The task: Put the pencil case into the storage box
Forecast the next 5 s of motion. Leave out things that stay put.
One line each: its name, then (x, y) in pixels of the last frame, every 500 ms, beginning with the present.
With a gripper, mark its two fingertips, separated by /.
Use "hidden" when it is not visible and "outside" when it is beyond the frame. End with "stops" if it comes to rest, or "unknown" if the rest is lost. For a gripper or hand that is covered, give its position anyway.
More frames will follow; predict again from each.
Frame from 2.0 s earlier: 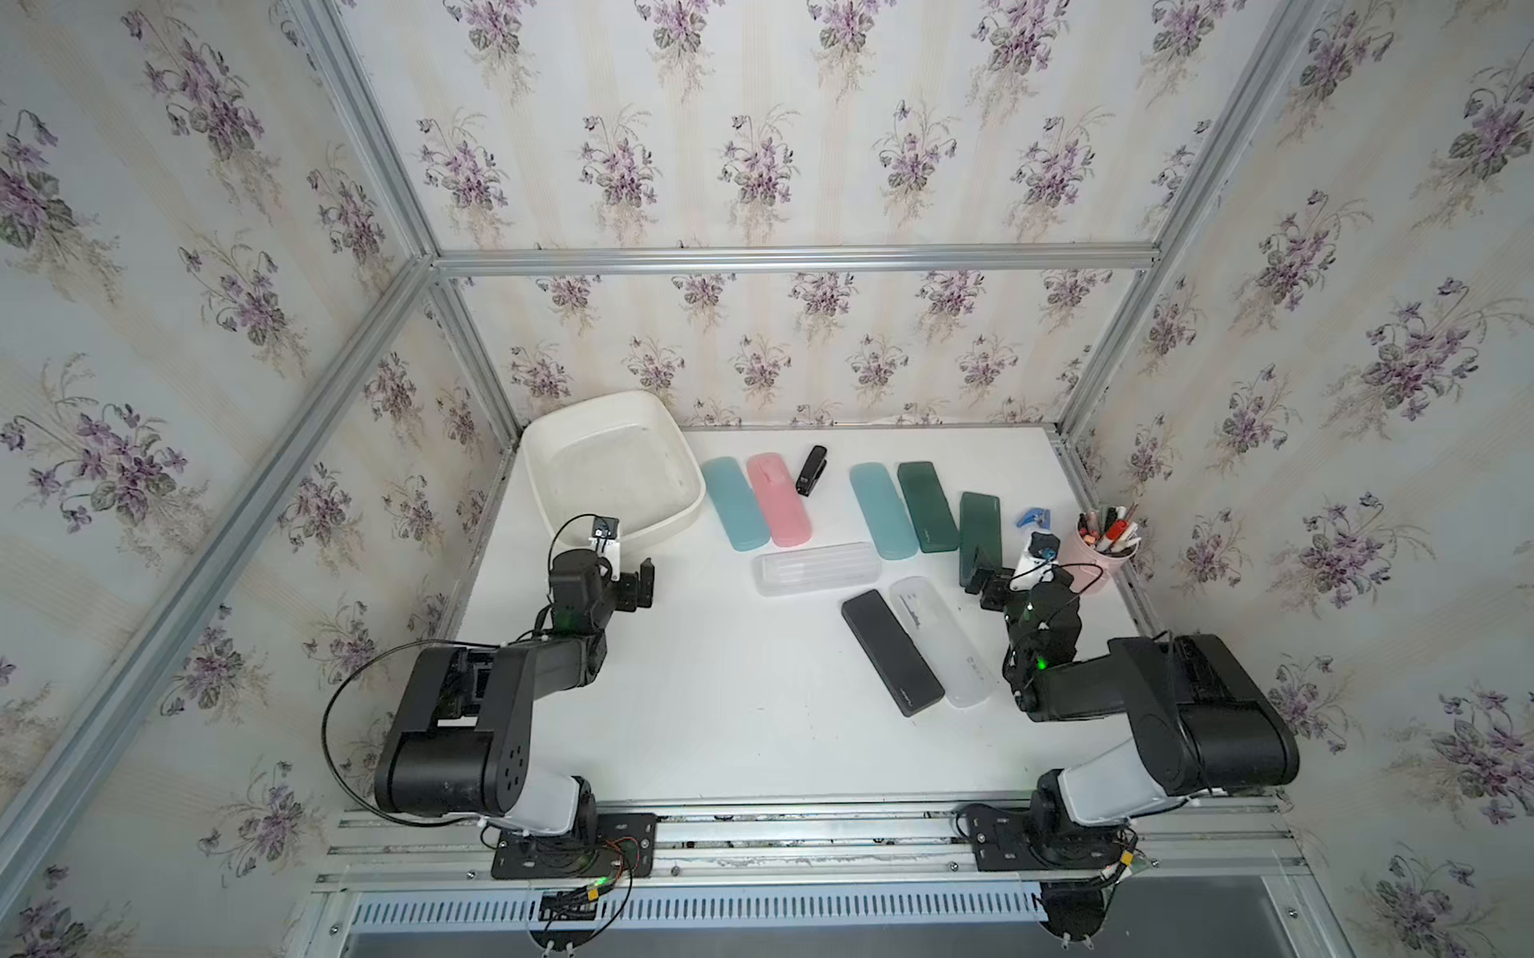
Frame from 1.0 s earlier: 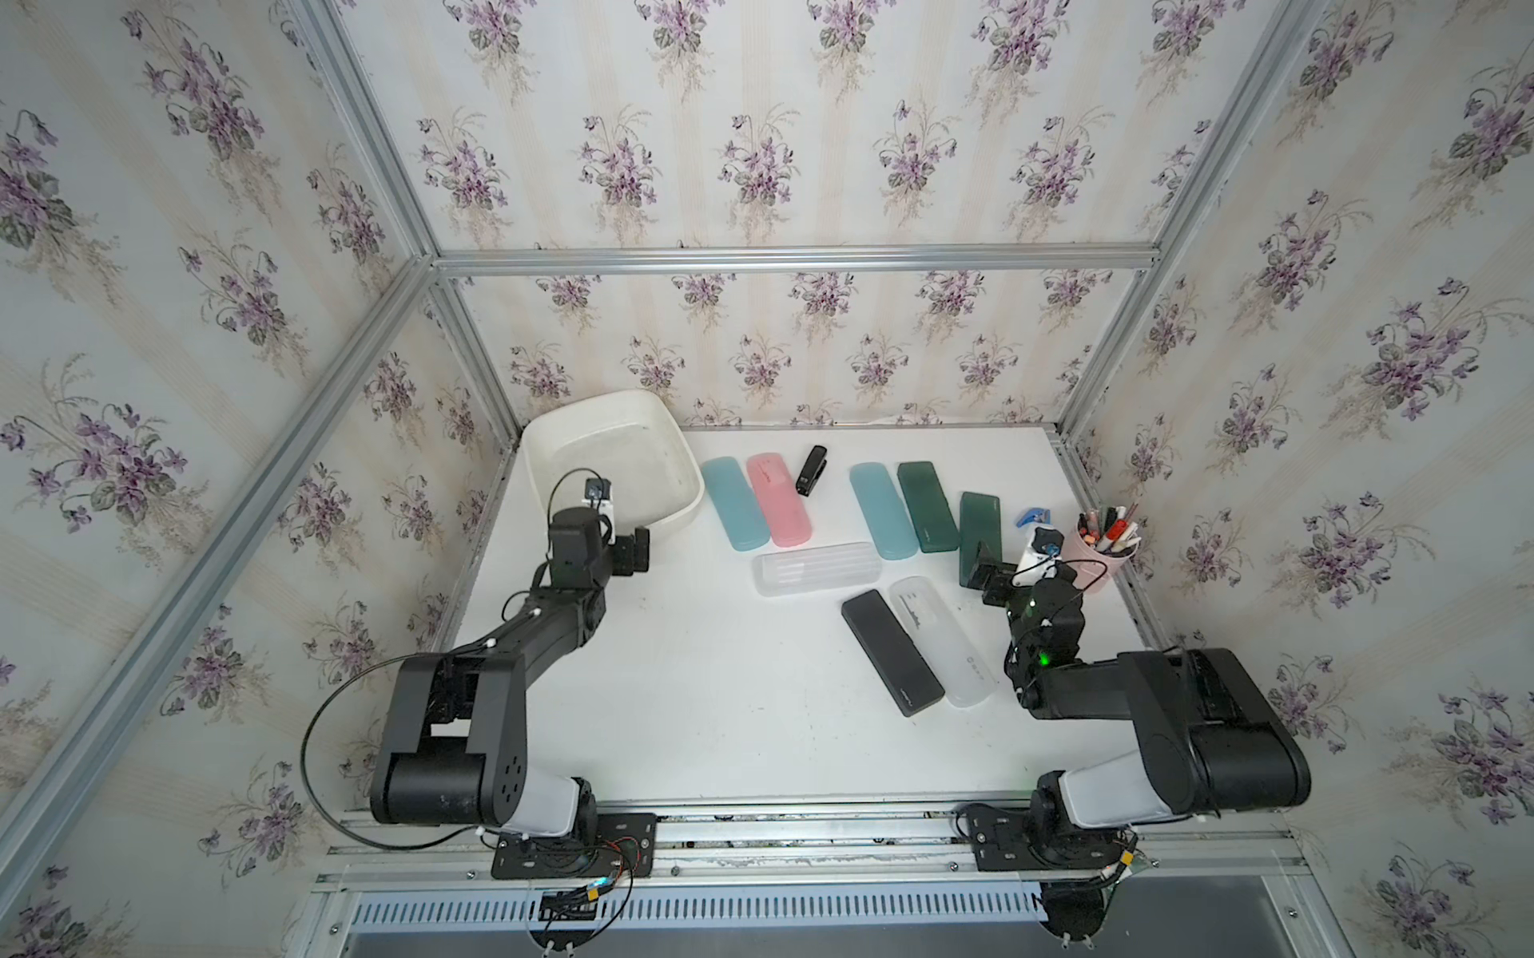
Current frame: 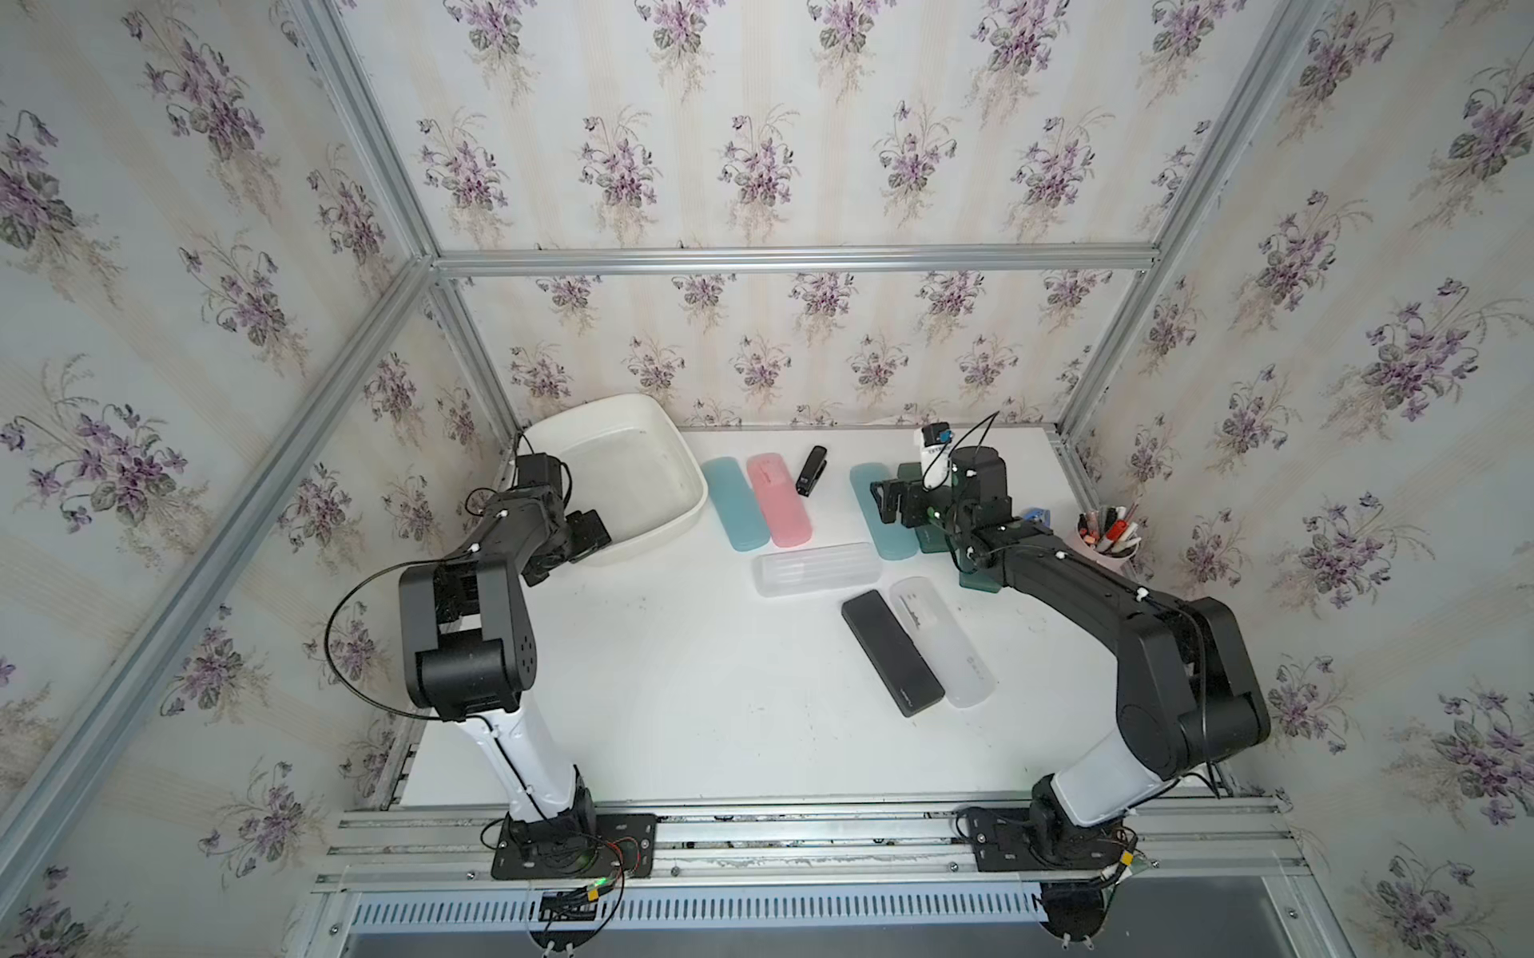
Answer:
white storage box: (614, 477) (618, 513) (643, 527) (649, 522) (649, 522) (648, 522) (641, 523) stops
robot's left gripper: (548, 571)/(598, 544) (588, 618)/(636, 586) (655, 610)/(705, 582) (573, 576)/(633, 551) (542, 477)/(597, 475) (531, 485)/(583, 486) (539, 563)/(593, 553) (512, 562)/(571, 549) (515, 540)/(578, 523) (583, 558)/(642, 548) (591, 580)/(650, 572)
robot's right gripper: (872, 486)/(922, 479) (847, 508)/(894, 501) (783, 531)/(830, 524) (747, 526)/(797, 523) (734, 515)/(783, 515) (723, 523)/(765, 522) (718, 497)/(749, 492) (710, 509)/(738, 503) (793, 483)/(845, 474) (861, 611)/(916, 596) (857, 640)/(909, 622)

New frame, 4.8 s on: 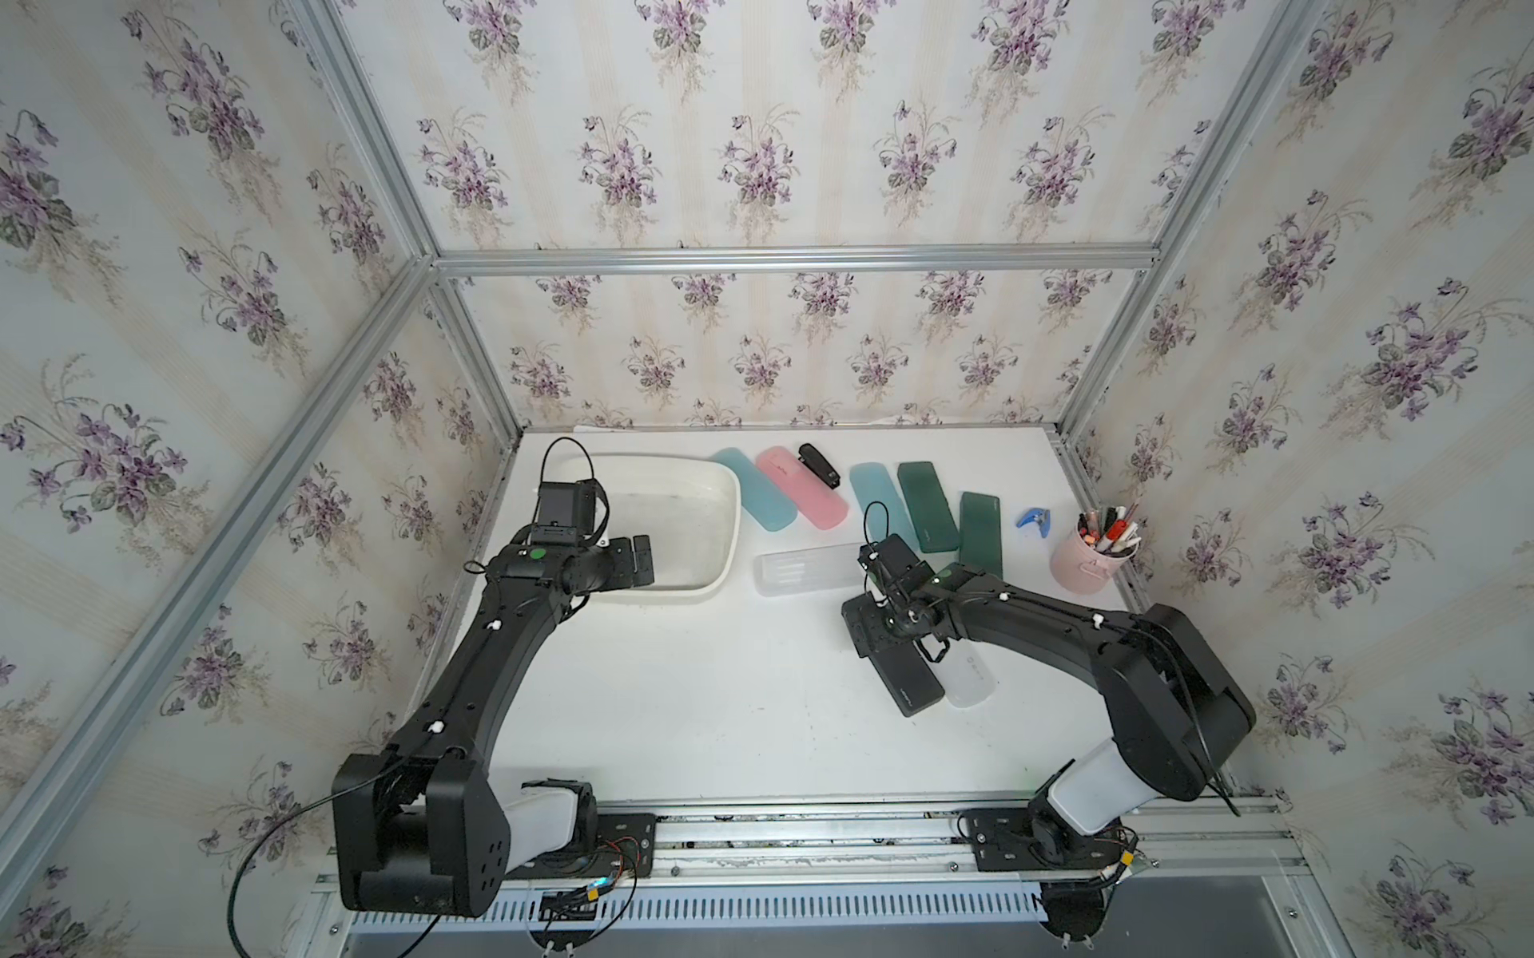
black pencil case: (892, 651) (892, 651) (860, 640) (796, 570) (732, 502) (704, 510) (681, 531) (675, 533) stops
robot's left gripper: (591, 568)/(650, 559) (591, 589)/(650, 580) (591, 591)/(650, 582) (589, 591)/(648, 582) (587, 590)/(646, 579) (576, 589)/(636, 576) (577, 598)/(636, 585) (581, 593)/(640, 581) (636, 548)/(695, 552) (663, 569)/(719, 580) (622, 529)/(680, 532)
robot's right gripper: (856, 635)/(909, 617) (856, 650)/(906, 632) (841, 646)/(880, 631) (808, 601)/(847, 590) (703, 483)/(740, 478) (664, 486)/(700, 487) (671, 494)/(721, 501) (708, 485)/(763, 488) (862, 566)/(920, 564) (919, 613)/(977, 614) (905, 614)/(959, 613)

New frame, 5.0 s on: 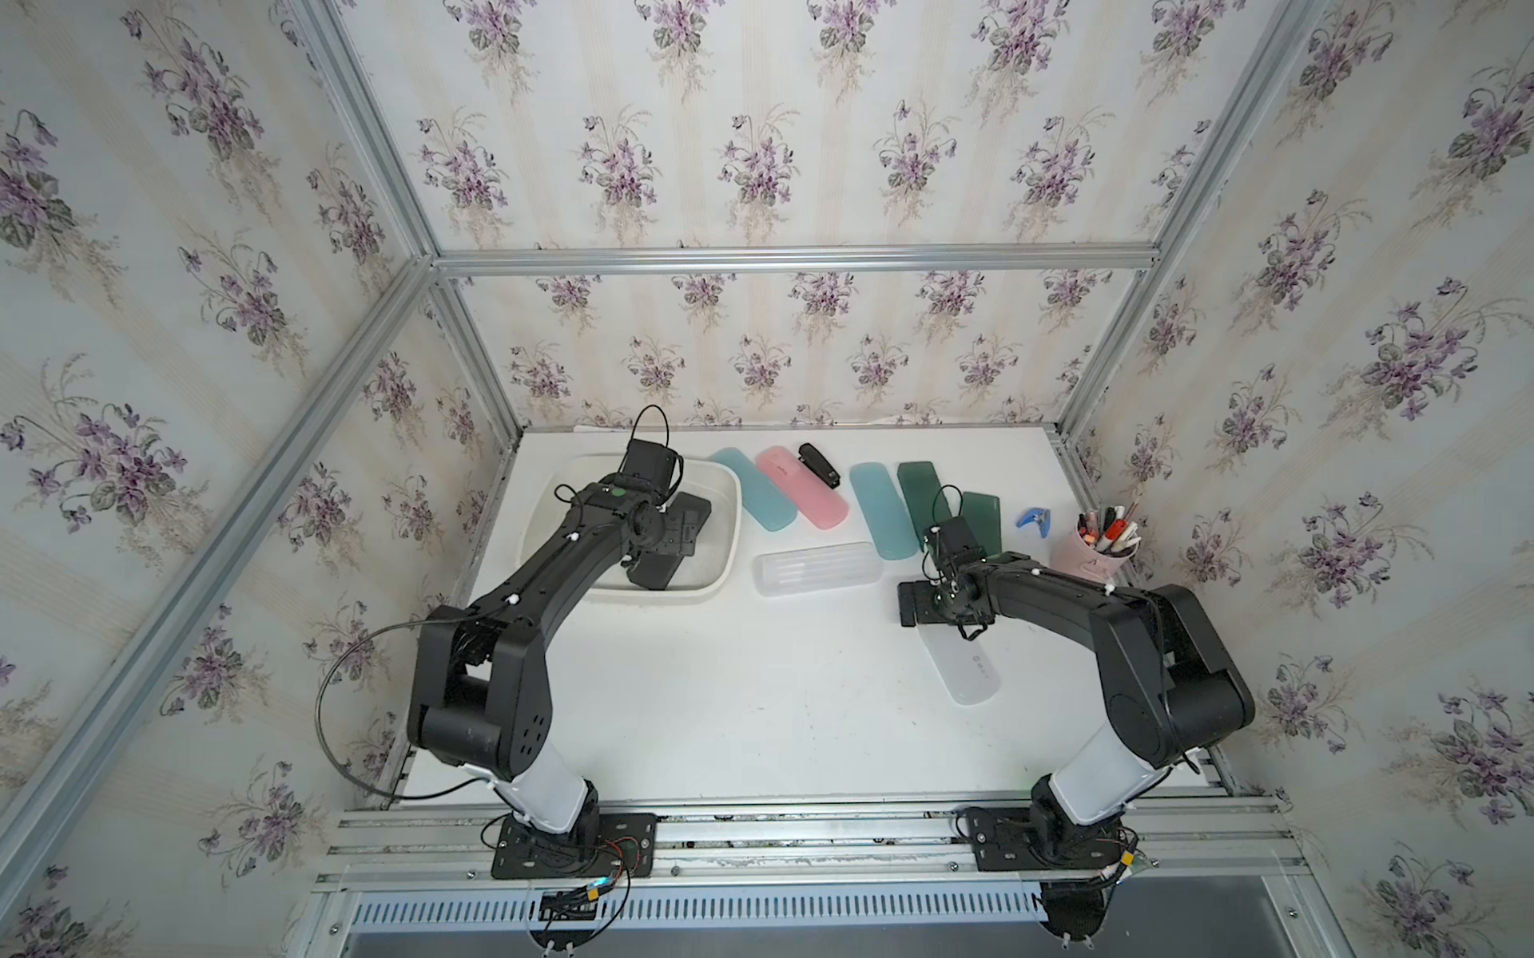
white storage box: (633, 525) (633, 525) (633, 525) (633, 525) (633, 525) (639, 526) (666, 532) stops
black pencil case: (671, 541) (671, 541) (678, 541) (692, 541) (699, 541) (709, 541) (736, 541) stops
frosted pencil case with pen: (947, 639) (947, 639) (946, 641) (944, 644) (944, 644) (945, 646) (947, 653) (945, 654) (912, 610) (822, 543) (740, 519)
robot's left gripper: (626, 533)/(684, 537) (580, 540)/(634, 543) (598, 543)/(652, 547) (617, 534)/(671, 539) (596, 532)/(650, 537) (632, 541)/(684, 547) (661, 550)/(714, 553) (647, 526)/(702, 529) (619, 548)/(679, 554) (594, 559)/(655, 560) (566, 572)/(628, 567)
robot's right gripper: (905, 615)/(960, 613) (904, 612)/(956, 610) (907, 609)/(955, 610) (908, 617)/(957, 620) (906, 622)/(961, 625) (914, 622)/(959, 626) (916, 628)/(960, 632) (915, 628)/(959, 633) (885, 585)/(927, 587) (793, 510)/(833, 507) (707, 487)/(745, 486)

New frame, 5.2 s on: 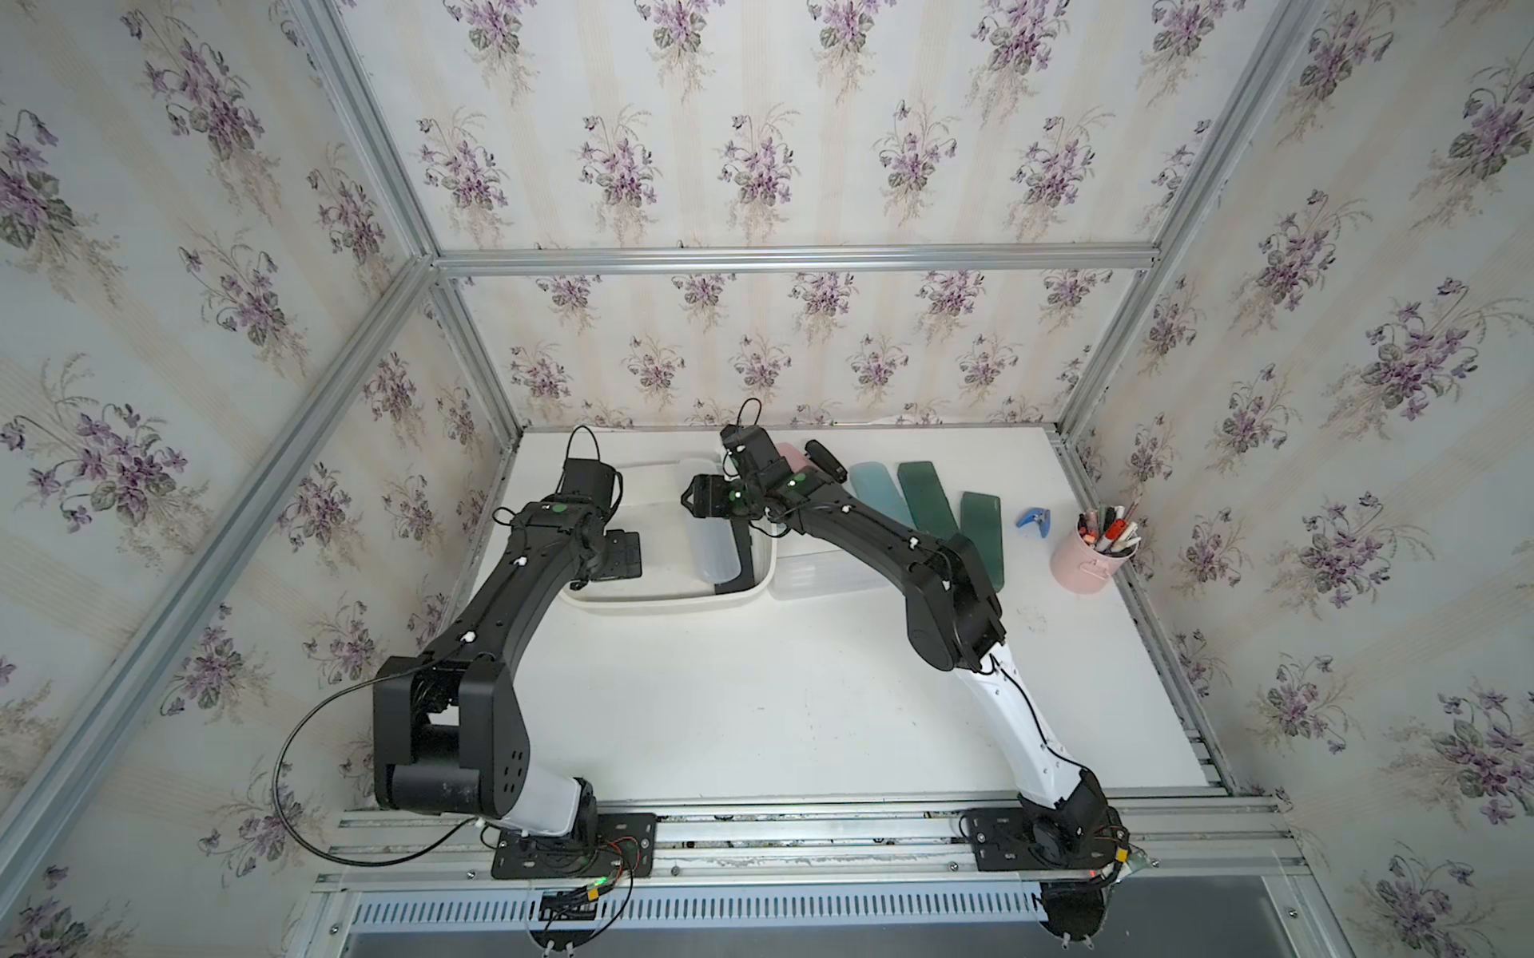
frosted pencil case with pen: (709, 527) (698, 536) (686, 540) (674, 545) stops
clear ribbed pencil case: (832, 570) (832, 570) (832, 570) (832, 570) (832, 570) (832, 570) (832, 570) (832, 570) (831, 574) (825, 595) (827, 606)
robot's left gripper: (564, 570)/(626, 564) (568, 571)/(629, 565) (569, 572)/(630, 566) (572, 571)/(633, 565) (684, 505)/(737, 530) (839, 514)/(861, 563) (846, 543)/(855, 592) (836, 546)/(844, 593) (836, 553)/(844, 592) (825, 578)/(847, 613) (817, 586)/(849, 624)
robot's right gripper: (684, 498)/(720, 500) (670, 510)/(705, 517) (672, 505)/(716, 514) (687, 495)/(736, 501) (867, 535)/(917, 554) (918, 570)/(964, 597) (940, 576)/(986, 605) stops

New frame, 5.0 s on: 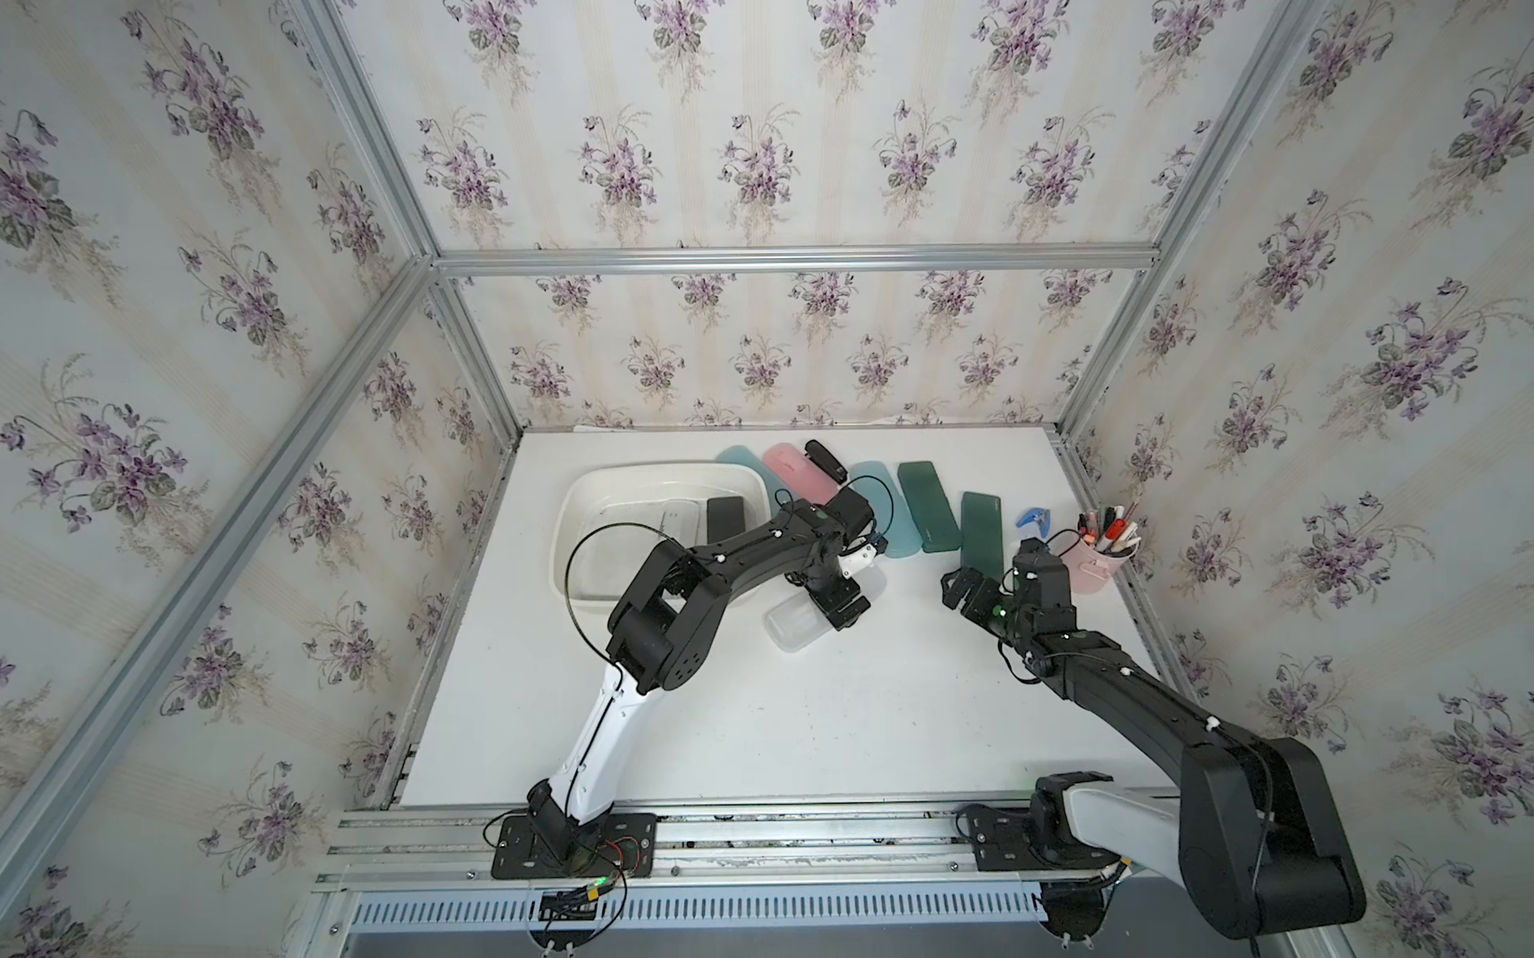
clear ribbed pencil case: (827, 606) (826, 601) (825, 596) (805, 541) (657, 517) (640, 539) (634, 538) stops
robot's left gripper: (817, 586)/(851, 624) (819, 590)/(845, 623) (817, 579)/(846, 612) (791, 520)/(829, 548) (637, 499)/(680, 509) (619, 525)/(661, 531) (627, 523)/(672, 529) (626, 523)/(677, 531) (576, 505)/(632, 507) (549, 541)/(609, 533) (561, 549)/(620, 539)
robot's right gripper: (944, 579)/(990, 606) (951, 572)/(998, 599) (960, 569)/(1007, 598) (960, 572)/(1006, 601) (950, 582)/(994, 611) (954, 581)/(1001, 608) (955, 581)/(1002, 608) (956, 579)/(1003, 606) (956, 569)/(1006, 594) (963, 531)/(1019, 548) (955, 518)/(1009, 530)

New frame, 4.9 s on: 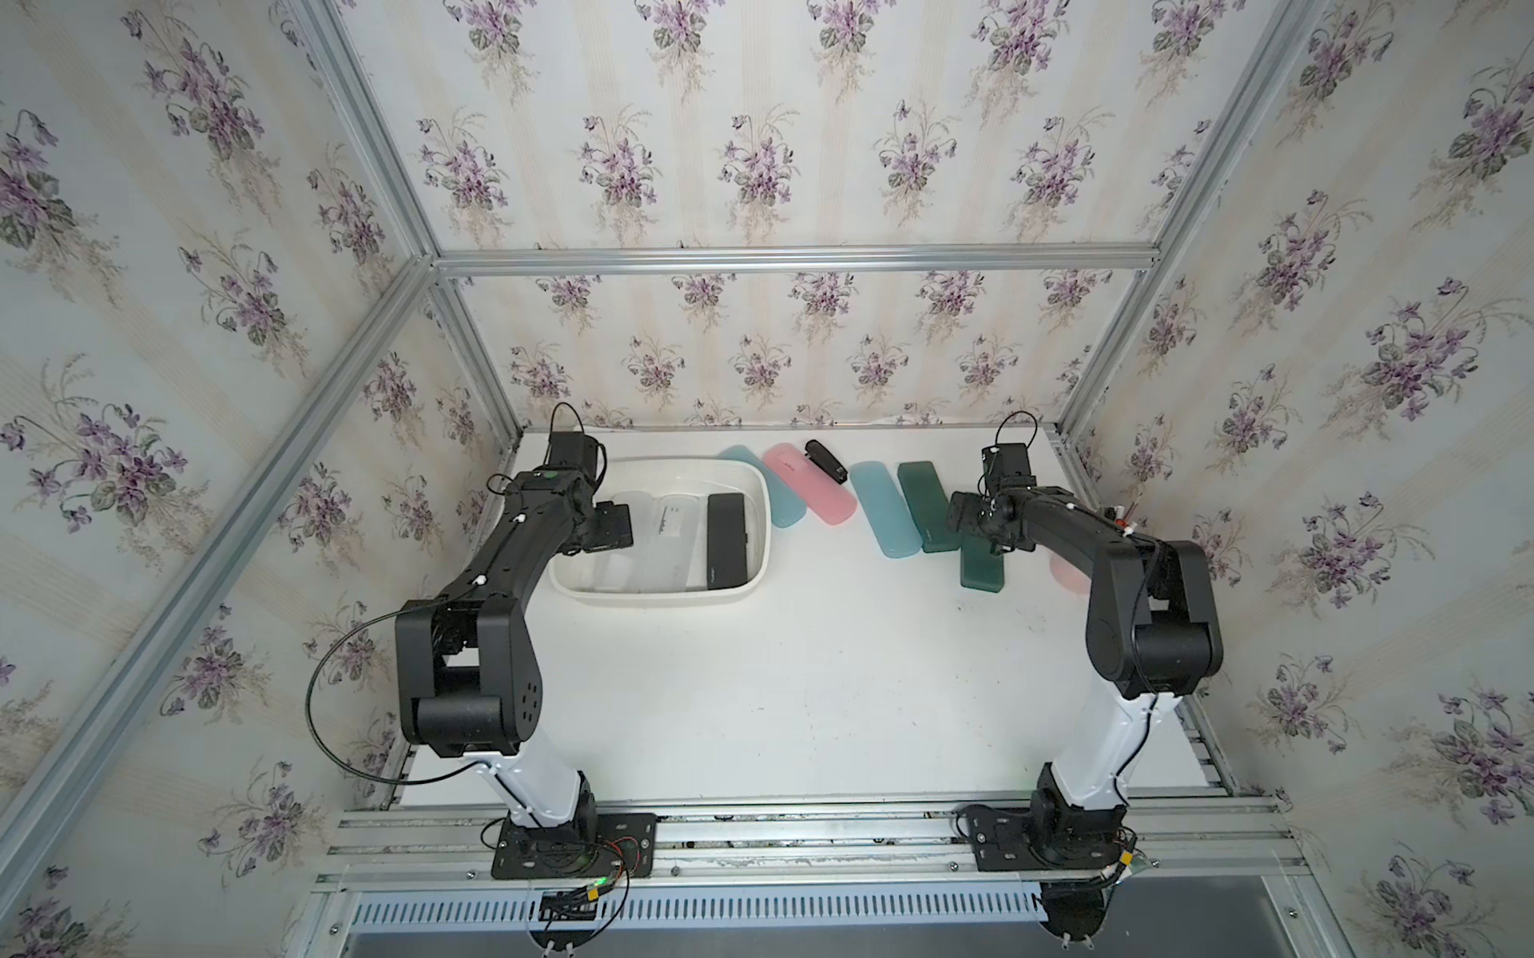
white storage box: (662, 529) (662, 529) (662, 529) (662, 529) (662, 529) (662, 529) (662, 529) (665, 529) (674, 535) (710, 549) (731, 556)
black pencil case: (726, 541) (726, 541) (726, 541) (726, 541) (726, 541) (726, 541) (726, 541) (730, 541) (737, 550) (772, 569) (793, 577)
frosted pencil case with pen: (671, 544) (671, 544) (671, 544) (671, 544) (671, 544) (671, 544) (671, 544) (673, 544) (679, 548) (713, 559) (733, 565)
clear ribbed pencil case: (623, 541) (623, 541) (623, 541) (623, 541) (623, 541) (623, 541) (623, 541) (627, 541) (634, 543) (669, 549) (690, 553)
dark green pencil case: (980, 541) (980, 541) (983, 544) (983, 553) (887, 504) (763, 466) (733, 496) (729, 515) (730, 532) (763, 550) (784, 558)
robot's right gripper: (956, 519)/(1010, 532) (963, 522)/(1015, 535) (958, 531)/(1003, 542) (961, 539)/(1000, 549) (920, 492)/(960, 504) (734, 453)/(773, 457) (708, 485)/(745, 491) (705, 503)/(741, 512) (711, 512)/(758, 521) (752, 544)/(803, 548) (786, 533)/(841, 535)

